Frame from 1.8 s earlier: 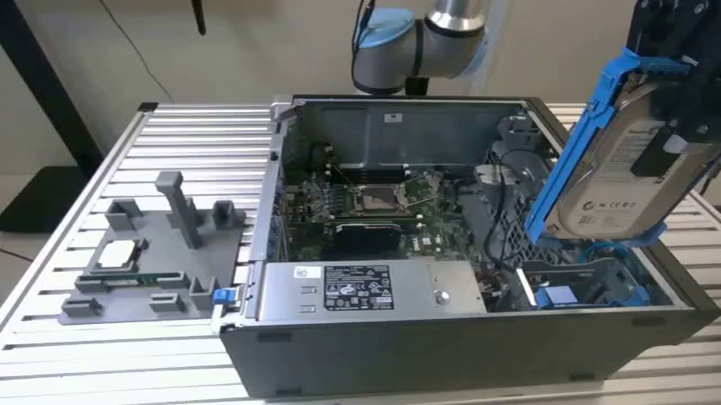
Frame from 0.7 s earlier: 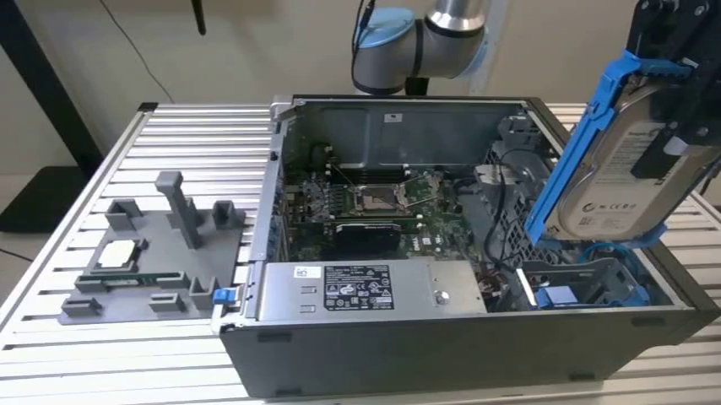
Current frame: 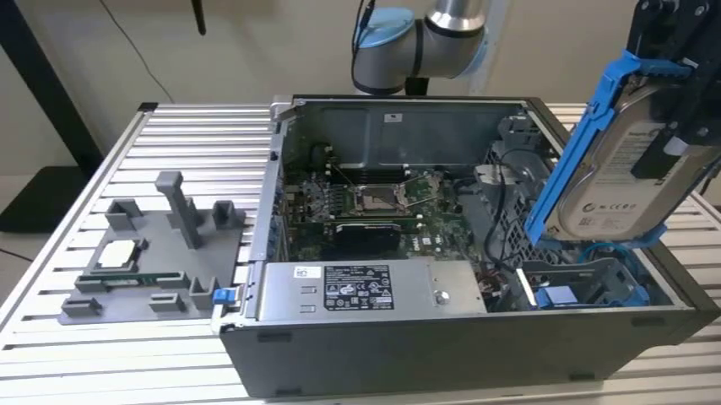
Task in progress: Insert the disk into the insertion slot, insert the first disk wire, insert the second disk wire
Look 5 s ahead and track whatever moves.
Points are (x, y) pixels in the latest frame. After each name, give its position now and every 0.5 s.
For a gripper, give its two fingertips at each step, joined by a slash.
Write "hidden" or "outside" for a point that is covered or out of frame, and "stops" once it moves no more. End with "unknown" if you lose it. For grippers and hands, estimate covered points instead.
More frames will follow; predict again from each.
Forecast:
hard disk in blue caddy: (624, 156) (621, 165) (621, 172) (628, 179) (635, 185) (634, 191) (628, 196) (622, 205) (617, 213) (612, 220) (608, 226)
gripper: (637, 162)/(637, 162) (634, 168)/(634, 168) (635, 177)/(635, 177) (649, 184)/(649, 184) (652, 189)/(652, 189) (645, 188)/(645, 188) (638, 194)/(638, 194) (633, 202)/(633, 202) (627, 209)/(627, 209) (621, 216)/(621, 216) (618, 222)/(618, 222)

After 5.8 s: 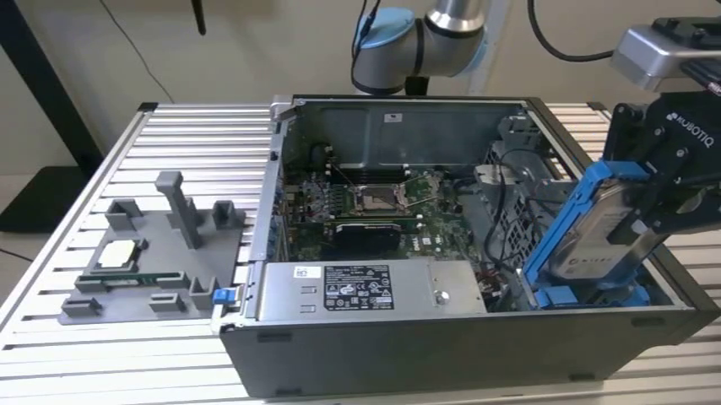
hard disk in blue caddy: (602, 234) (591, 246) (581, 258) (570, 270) (560, 290) stops
gripper: (613, 227)/(613, 227) (609, 230)/(609, 230) (604, 236)/(604, 236) (591, 202)/(634, 261) (591, 192)/(642, 261) (590, 185)/(642, 253) (580, 176)/(628, 240) (570, 172)/(615, 234) (573, 172)/(619, 233) (565, 173)/(609, 234) (564, 173)/(607, 235)

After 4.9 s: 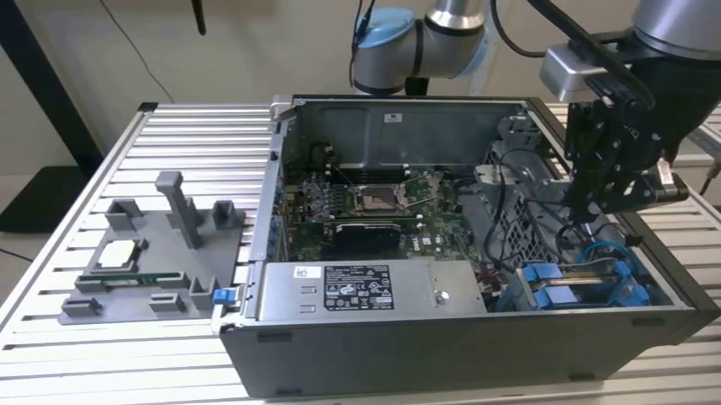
gripper: (564, 173)/(606, 235) (564, 172)/(607, 233) (563, 165)/(607, 227) (562, 163)/(608, 225) (562, 165)/(610, 227) (562, 167)/(612, 229) (563, 169)/(614, 232) (583, 211)/(583, 211) (593, 226)/(593, 226) (598, 237)/(598, 237) (597, 239)/(597, 239)

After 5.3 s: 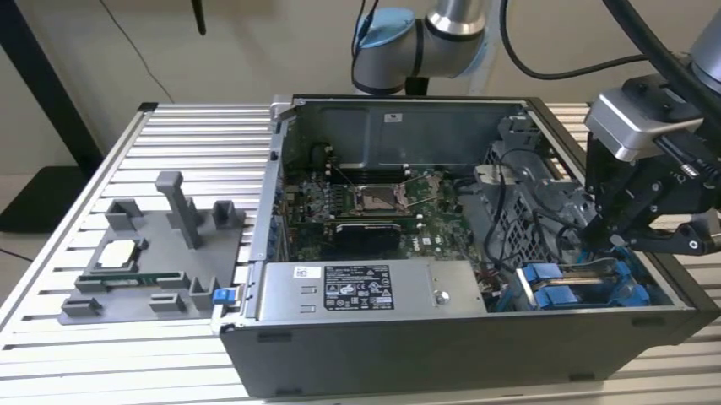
gripper: (597, 239)/(597, 239) (596, 239)/(596, 239) (601, 240)/(601, 240) (603, 241)/(603, 241) (603, 242)/(603, 242) (602, 242)/(602, 242) (599, 243)/(599, 243) (602, 245)/(602, 245) (606, 249)/(606, 249) stops

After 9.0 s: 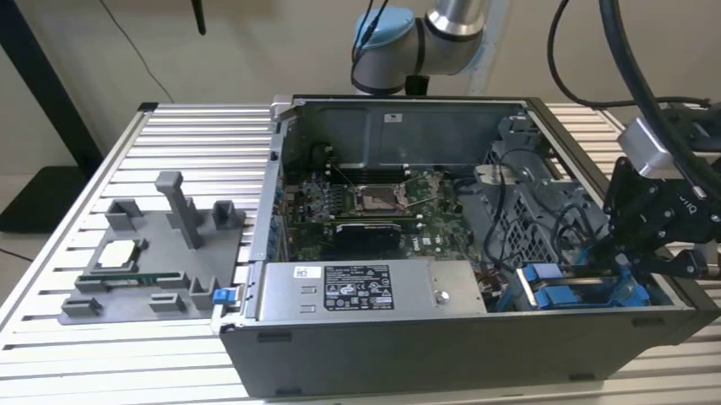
gripper: (602, 256)/(602, 256) (602, 258)/(602, 258) (603, 257)/(603, 257) (601, 257)/(601, 257) (599, 258)/(599, 258) (598, 262)/(598, 262) (597, 263)/(597, 263) (602, 257)/(602, 257) (596, 211)/(636, 282) (604, 200)/(646, 272) (611, 191)/(655, 264)

